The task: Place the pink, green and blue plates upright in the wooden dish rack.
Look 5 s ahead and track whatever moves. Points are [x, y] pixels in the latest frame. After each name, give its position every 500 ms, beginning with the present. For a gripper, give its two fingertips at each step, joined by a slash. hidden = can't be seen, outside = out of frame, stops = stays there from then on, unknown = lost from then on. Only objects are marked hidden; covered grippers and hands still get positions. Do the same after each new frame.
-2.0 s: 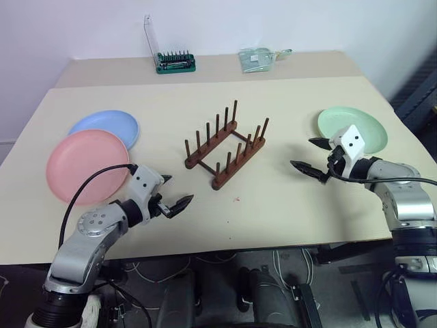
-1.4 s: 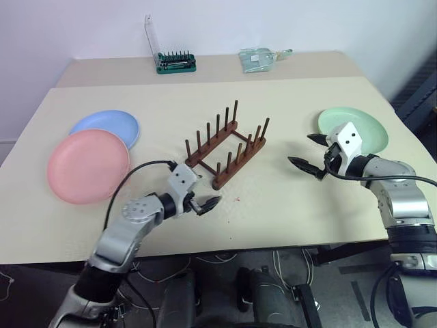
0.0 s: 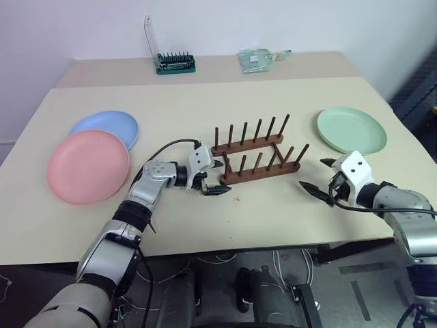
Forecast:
wooden dish rack: [257, 153] [260, 154] [255, 140] [249, 135] [249, 134] [253, 133] stops
pink plate: [89, 166] [89, 166] [89, 166] [89, 166] [89, 166] [91, 166] [109, 144] [190, 75] [213, 61] [229, 67] [264, 75]
left gripper: [231, 188]/[224, 164] [224, 204]/[223, 200] [225, 168]/[223, 165] [184, 149]/[183, 139] [117, 151]/[117, 135] [89, 186]/[86, 184] [82, 165]/[78, 165] [147, 80]/[144, 82] [169, 66]/[165, 68] [180, 86]/[172, 86] [197, 132]/[186, 126]
right gripper: [299, 182]/[320, 160] [292, 184]/[294, 182] [284, 165]/[287, 162] [268, 163]/[274, 154] [248, 169]/[259, 150] [239, 168]/[252, 143] [239, 171]/[252, 141] [219, 111]/[218, 136] [216, 100]/[216, 116] [230, 97]/[233, 102] [264, 88]/[267, 94]

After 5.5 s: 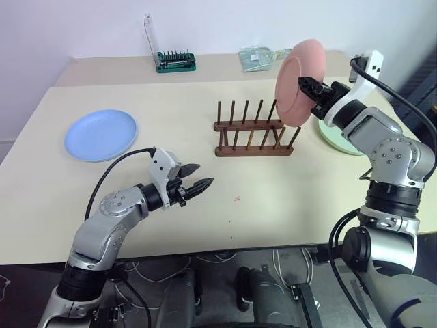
pink plate: [300, 83] [308, 98] [317, 97] [322, 83] [319, 98] [309, 78] [311, 83] [309, 96] [304, 111] [298, 119] [298, 119]
green plate: [352, 133] [352, 132] [354, 132] [354, 132] [355, 131] [355, 131] [355, 131] [355, 131] [355, 131] [355, 130] [361, 128]
left gripper: [214, 178]/[200, 165] [215, 178]/[202, 165] [217, 178]/[202, 165] [218, 178]/[204, 165] [218, 178]/[204, 165] [218, 178]/[204, 165] [218, 179]/[205, 166] [219, 180]/[206, 167] [219, 179]/[206, 167] [221, 179]/[208, 167] [223, 181]/[210, 167]
right gripper: [298, 79]/[300, 85] [289, 85]/[291, 90] [286, 89]/[288, 94] [299, 97]/[299, 102] [298, 96]/[299, 101] [297, 82]/[300, 85] [309, 85]/[312, 86] [323, 98]/[331, 96] [344, 110]/[358, 105] [347, 139]/[371, 128] [346, 142]/[353, 137]

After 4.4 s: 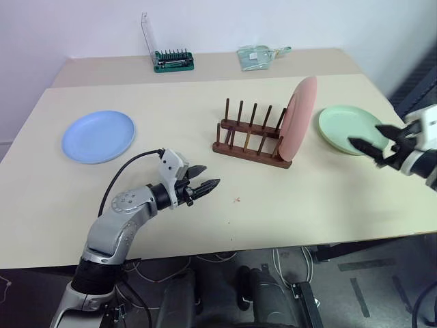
pink plate: [298, 119] [298, 119] [298, 119] [298, 119] [298, 119] [297, 121] [296, 123] [295, 125] [294, 127] [297, 128] [308, 132]
green plate: [354, 131] [360, 128] [391, 79] [344, 18] [291, 70] [283, 88] [284, 91] [286, 94] [285, 81] [275, 94] [270, 109]
right gripper: [348, 138]/[375, 126] [347, 141]/[356, 135] [368, 107]/[371, 104] [348, 19]/[352, 18] [290, 61]/[294, 64] [280, 74]/[283, 76] [282, 71]/[286, 72] [287, 69]/[291, 68] [286, 52]/[290, 51] [279, 63]/[284, 62] [271, 82]/[275, 80]

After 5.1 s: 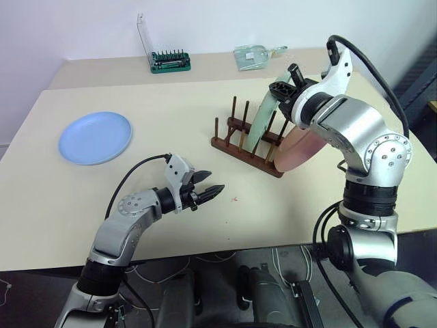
wooden dish rack: [256, 140] [262, 136] [264, 134] [266, 134] [269, 135] [269, 135] [267, 135] stops
pink plate: [311, 133] [319, 121] [323, 116] [325, 117] [330, 118] [330, 118] [328, 118] [327, 117] stops
green plate: [269, 112] [274, 110] [275, 109] [277, 109] [282, 110] [282, 110] [280, 109] stops
blue plate: [95, 138] [95, 138] [95, 138] [96, 137] [100, 134] [103, 130] [153, 69] [179, 62] [202, 50] [228, 39] [253, 29]
left gripper: [225, 185]/[212, 172] [226, 184]/[213, 171] [221, 171]/[204, 158] [175, 151]/[157, 142] [79, 144]/[74, 147] [93, 153]/[89, 154] [126, 90]/[121, 92] [148, 83]/[143, 85] [164, 80]/[157, 80] [171, 115]/[159, 114] [179, 150]/[161, 147]
right gripper: [269, 85]/[273, 84] [266, 99]/[270, 97] [280, 83]/[294, 71] [276, 80]/[298, 51] [211, 135]/[221, 102] [210, 139]/[220, 109] [201, 136]/[207, 92] [203, 121]/[203, 92] [210, 99]/[206, 92] [230, 58]/[228, 51] [251, 17]/[249, 11]

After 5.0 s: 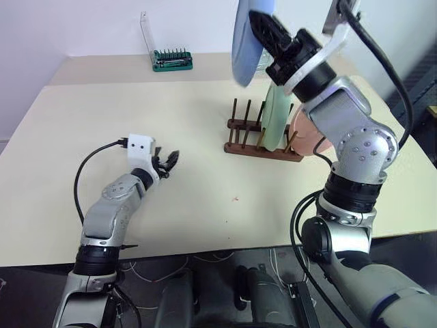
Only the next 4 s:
pink plate: [324, 117] [322, 115] [322, 116] [324, 116] [324, 116] [329, 117] [329, 118] [325, 116] [314, 114]
green plate: [277, 109] [281, 111] [291, 114] [291, 116] [292, 116] [285, 111] [281, 109] stops
blue plate: [253, 29] [247, 81] [244, 102] stops
left gripper: [179, 150]/[161, 147] [200, 160]/[184, 152] [203, 162]/[187, 154] [207, 163]/[191, 155] [229, 178]/[216, 164] [230, 181]/[217, 167] [233, 182]/[220, 169] [236, 184]/[223, 170] [229, 180]/[215, 166]
right gripper: [251, 17]/[249, 11] [243, 71]/[242, 66] [252, 79]/[254, 73] [276, 59]/[289, 52] [321, 133]/[323, 129] [297, 126]/[299, 123] [365, 94]/[368, 90] [354, 106]/[357, 103] [358, 122]/[360, 118]

